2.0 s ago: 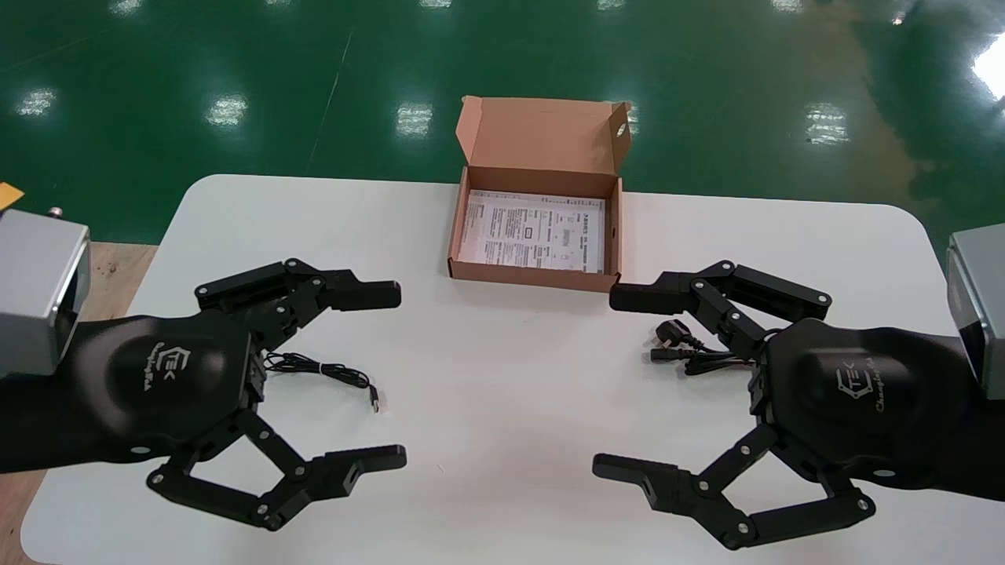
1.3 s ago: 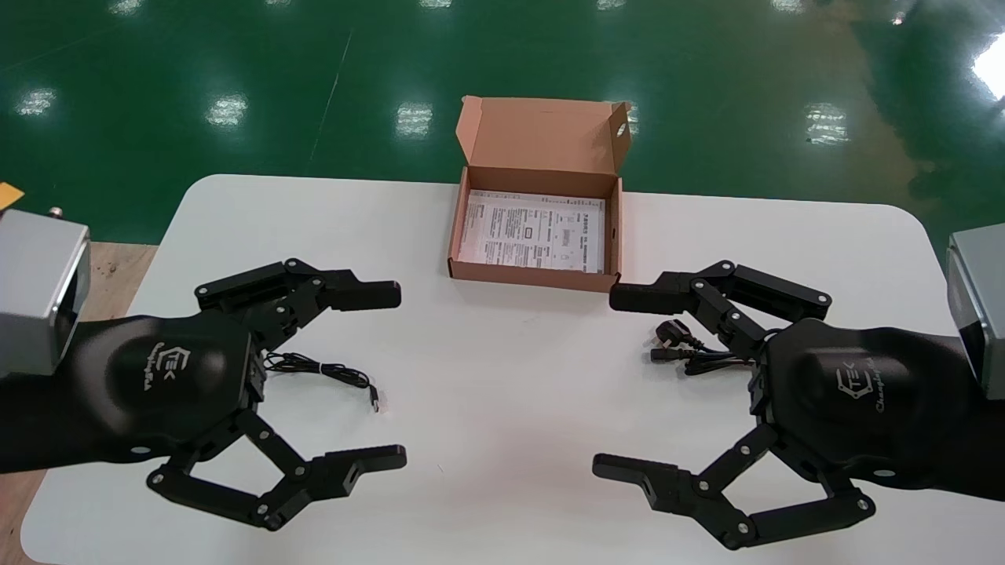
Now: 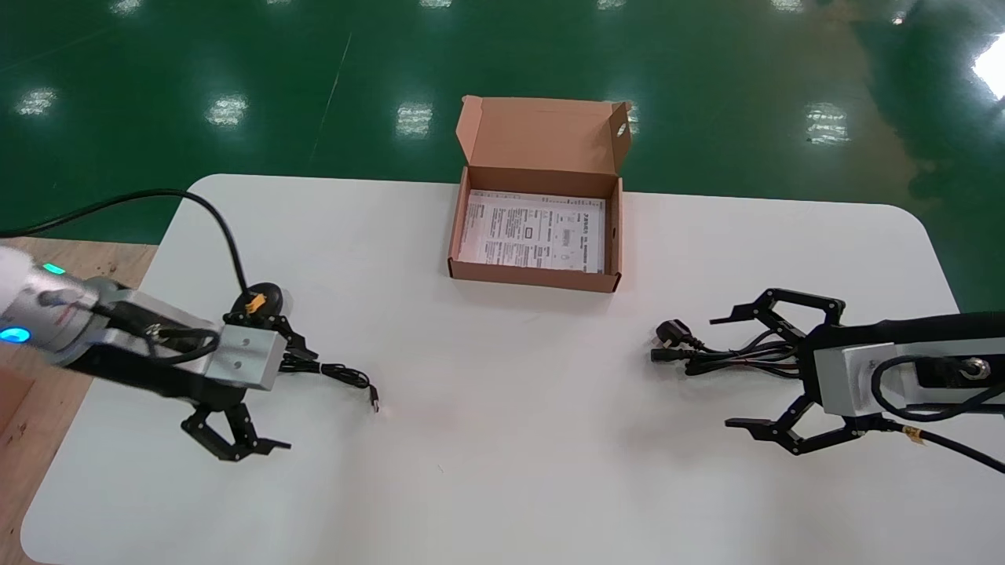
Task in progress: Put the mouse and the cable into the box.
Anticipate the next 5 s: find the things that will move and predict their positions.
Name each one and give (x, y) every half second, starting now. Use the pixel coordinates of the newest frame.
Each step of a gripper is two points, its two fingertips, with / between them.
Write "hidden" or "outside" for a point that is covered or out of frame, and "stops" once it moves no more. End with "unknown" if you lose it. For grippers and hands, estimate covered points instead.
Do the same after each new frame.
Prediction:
black wired mouse: (257, 312) (257, 312) (257, 312) (257, 312) (257, 312) (256, 313) (260, 296) (294, 201) (328, 105) (311, 81) (326, 81)
black power cable: (729, 352) (729, 352) (729, 352) (729, 352) (727, 349) (729, 325) (718, 279) (635, 244) (552, 209) (528, 218) (527, 236)
robot's left gripper: (291, 436)/(314, 366) (281, 393)/(302, 334) (291, 392)/(312, 335) (293, 390)/(312, 337) (300, 382)/(313, 346) (307, 369)/(312, 357) (297, 253)/(298, 248) outside outside outside (332, 3)/outside
robot's right gripper: (728, 403)/(718, 326) (752, 384)/(739, 319) (764, 364)/(755, 304) (761, 361)/(753, 306) (754, 352)/(749, 316) (750, 339)/(748, 327) (735, 238)/(735, 233) (616, 161)/(616, 157) (562, 189)/(562, 185) (547, 208)/(547, 205) (550, 205)/(549, 197)

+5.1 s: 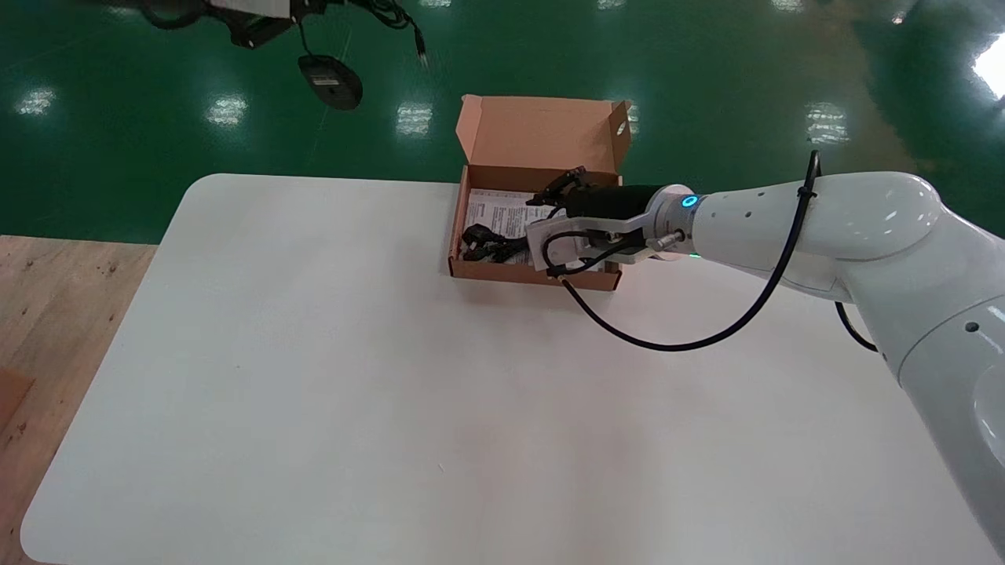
black wired mouse: (331, 82) (416, 121) (500, 161) (533, 189) (531, 207) stops
robot's left gripper: (347, 17)/(348, 11) (447, 86)/(447, 81) (531, 116)/(532, 111) (557, 187)/(556, 182) (527, 220)/(524, 217) (527, 226)/(521, 218) (534, 234)/(513, 211) (516, 243)/(484, 201) (471, 281)/(442, 212) (411, 396)/(400, 283) (382, 478)/(384, 338)
robot's right gripper: (558, 196)/(556, 185) (672, 126)/(677, 90) (794, 172)/(809, 112) (832, 174)/(853, 105) (839, 185)/(858, 114) (818, 207)/(835, 137) (755, 214)/(780, 144) (691, 227)/(722, 155) (649, 264)/(679, 185) (623, 368)/(641, 261) (619, 464)/(625, 327)

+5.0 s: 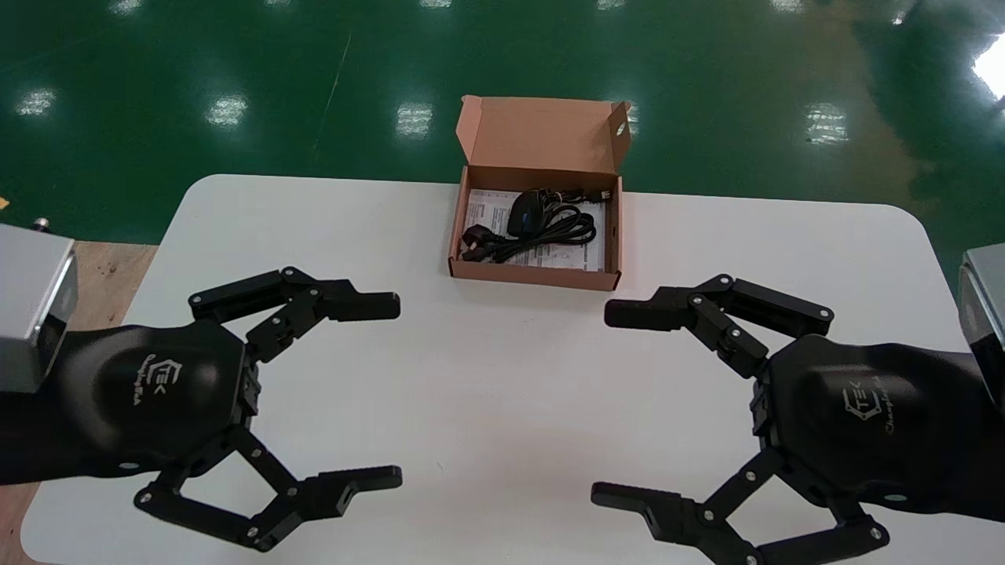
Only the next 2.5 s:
robot's left gripper: (382, 478)/(384, 338) (385, 464)/(385, 329) stops
robot's right gripper: (619, 464)/(625, 327) (619, 444)/(628, 314) (619, 438)/(629, 310) stops

